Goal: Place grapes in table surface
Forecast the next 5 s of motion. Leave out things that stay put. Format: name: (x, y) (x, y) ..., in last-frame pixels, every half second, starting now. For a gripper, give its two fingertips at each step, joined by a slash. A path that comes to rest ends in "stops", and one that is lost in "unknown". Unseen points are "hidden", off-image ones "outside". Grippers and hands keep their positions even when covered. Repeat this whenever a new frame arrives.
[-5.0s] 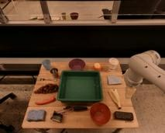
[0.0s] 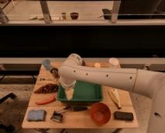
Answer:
robot's right gripper: (68, 98)/(59, 82) (65, 98)/(55, 82) (61, 98)/(52, 83) (58, 99)/(48, 84) (52, 95)/(42, 80) (46, 90)/(38, 75) (43, 93)/(35, 79) (44, 95)/(37, 81) (45, 97)/(38, 82) (44, 97)/(38, 83) (45, 96)/(39, 82)

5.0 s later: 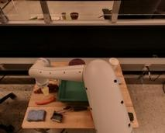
robot's right gripper: (45, 96)/(39, 82) (51, 95)/(45, 82) (49, 94)/(46, 86) (48, 92)/(46, 87) (47, 91)/(46, 88) (47, 91)/(46, 88) (46, 91)/(45, 88) (45, 91)/(44, 88) (46, 92)/(44, 88) (44, 90)/(43, 88) (44, 91)/(43, 89)

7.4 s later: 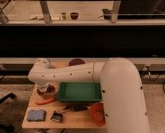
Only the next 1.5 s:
bunch of dark red grapes: (46, 90) (44, 87) (41, 85) (43, 85)
robot's right gripper: (42, 89)/(42, 88) (39, 87)/(39, 86) (36, 85)/(36, 84) (38, 84)/(37, 83)

